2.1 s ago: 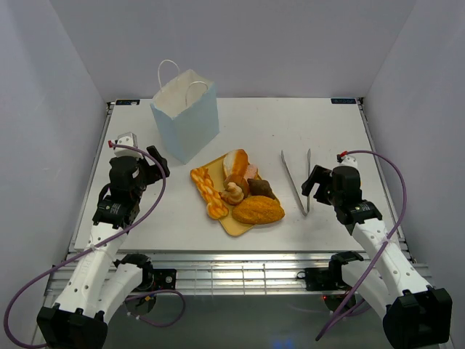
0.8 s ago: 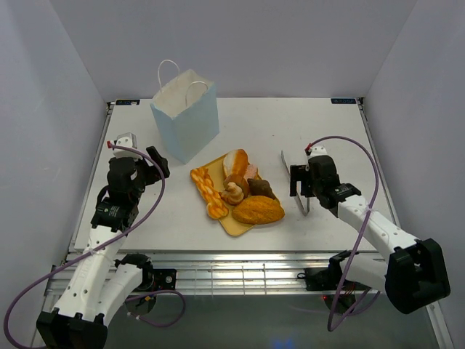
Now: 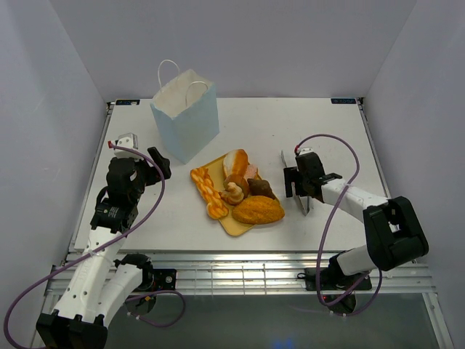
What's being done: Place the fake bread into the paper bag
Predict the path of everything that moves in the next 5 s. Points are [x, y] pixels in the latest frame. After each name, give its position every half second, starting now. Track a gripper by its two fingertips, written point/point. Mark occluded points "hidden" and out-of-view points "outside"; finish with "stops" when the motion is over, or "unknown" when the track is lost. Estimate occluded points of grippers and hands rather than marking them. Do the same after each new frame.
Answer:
metal tongs: [300, 182] [300, 182] [300, 182] [301, 182] [302, 177] [299, 171] [287, 174] [278, 184] [273, 190] [271, 191] [269, 191]
robot's right gripper: [290, 191]/[311, 188] [290, 188]/[311, 186] [292, 187]/[309, 186] [293, 187]/[308, 187] [296, 181]/[310, 181] [293, 175]/[308, 173] [281, 179]/[295, 174] [272, 192]/[283, 185] [270, 199]/[280, 192] [268, 199]/[276, 193] [267, 198]/[274, 193]

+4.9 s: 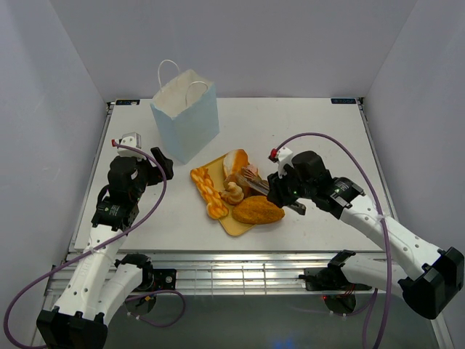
metal tongs: [270, 190] [267, 195] [267, 188] [267, 172] [254, 145] [230, 114] [216, 96] [212, 95] [208, 93] [209, 92] [216, 94]
seeded bread slice: [237, 186] [236, 185] [236, 179] [235, 163] [216, 135] [184, 106] [171, 87] [173, 88] [174, 89] hidden hidden
robot's left gripper: [148, 165]/[171, 160] [148, 165]/[171, 160] [148, 165]/[171, 160] [146, 164]/[169, 160] [134, 163]/[158, 156] [126, 164]/[150, 154] [129, 164]/[150, 155] [129, 165]/[151, 155] stops
robot's right gripper: [267, 198]/[274, 192] [267, 199]/[271, 197] [267, 192]/[270, 190] [266, 176]/[269, 174] [256, 148]/[259, 146] [230, 120]/[233, 117] [213, 96]/[216, 94] [207, 94]/[210, 93] [206, 100]/[210, 98] [206, 100]/[212, 97] [215, 100]/[221, 96]

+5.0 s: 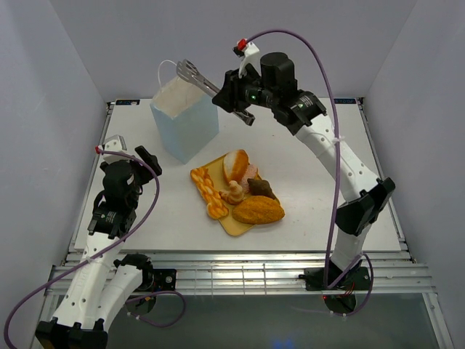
metal tongs: [214, 92] [248, 126] [268, 168] [268, 167] [263, 167] [261, 171] [255, 173] [252, 172] [250, 163] [247, 132] [235, 95]
white and golden bread roll: [235, 166] [235, 166] [235, 166] [235, 166] [235, 166] [235, 166] [235, 166] [234, 166] [231, 158] [221, 121] [203, 80]
robot's right gripper: [213, 100]/[220, 96] [248, 134]/[254, 129] [265, 175]/[273, 171] [262, 172]/[276, 170] [256, 171]/[271, 171] [254, 175]/[269, 176] [248, 176]/[261, 177] [247, 177]/[256, 179] [247, 166]/[255, 167] [246, 137]/[254, 137] [235, 99]/[242, 98]

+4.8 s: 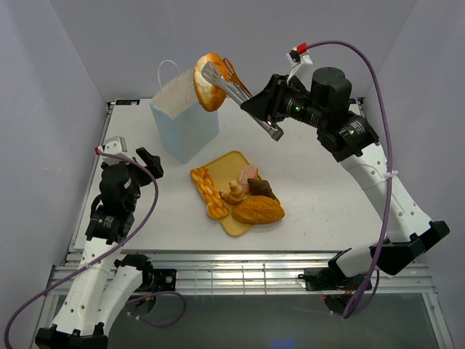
metal tongs: [243, 99] [220, 87] [204, 83] [199, 86] [198, 90] [198, 90] [202, 89] [226, 93] [258, 135] [277, 182] [280, 189]
white and golden bread roll: [210, 82] [188, 76] [173, 73] [170, 78] [171, 83] hidden hidden hidden hidden hidden hidden
light blue paper bag: [185, 116] [185, 116] [185, 116] [185, 116] [185, 116] [180, 119] stops
robot's right gripper: [242, 104]/[249, 104] [220, 91]/[227, 91] [205, 85]/[211, 86] [200, 93]/[206, 94] [200, 96]/[206, 97] [199, 95]/[206, 96] [199, 92]/[206, 93] [216, 86]/[224, 86] [257, 145]/[266, 142] [275, 188]/[284, 185] [276, 194]/[285, 190]

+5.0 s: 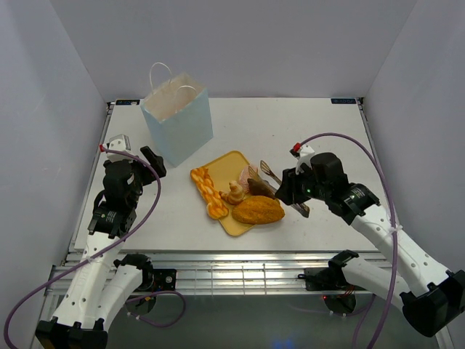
metal tongs: [280, 189] [276, 194] [271, 195] [273, 192] [273, 179] [256, 148] [233, 102] [217, 81] [203, 77] [198, 83] [202, 88]
dark brown croissant: [261, 188] [261, 188] [261, 188] [262, 188] [260, 172] [237, 141] [209, 95] [193, 73] [180, 68] [176, 76] hidden
robot's right gripper: [276, 194]/[285, 190] [271, 200]/[281, 195] [269, 201]/[278, 197] [272, 195]/[277, 192] [274, 184]/[278, 182] [260, 157]/[264, 155] [232, 107]/[237, 104] [218, 88]/[223, 86] [203, 82]/[208, 80] [198, 91]/[202, 89] [201, 97]/[210, 94]

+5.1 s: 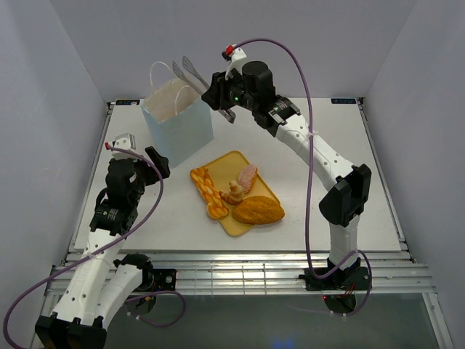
metal tongs: [204, 89] [216, 91] [257, 121] [276, 166] [280, 181] [276, 180] [274, 184] [272, 185] [269, 187] [269, 187] [271, 179]
pink sugared pastry: [248, 178] [248, 178] [248, 178] [248, 178] [248, 178] [248, 178] [248, 178] [248, 178] [246, 178] [246, 178] [249, 168]
robot's right gripper: [202, 97]/[211, 93] [210, 90]/[219, 86] [252, 123]/[262, 119] [272, 170]/[282, 168] [274, 184]/[285, 183] [275, 181]/[285, 184] [271, 185]/[279, 188] [271, 186]/[279, 190] [267, 188]/[274, 193] [267, 189]/[273, 192] [270, 182]/[275, 184]

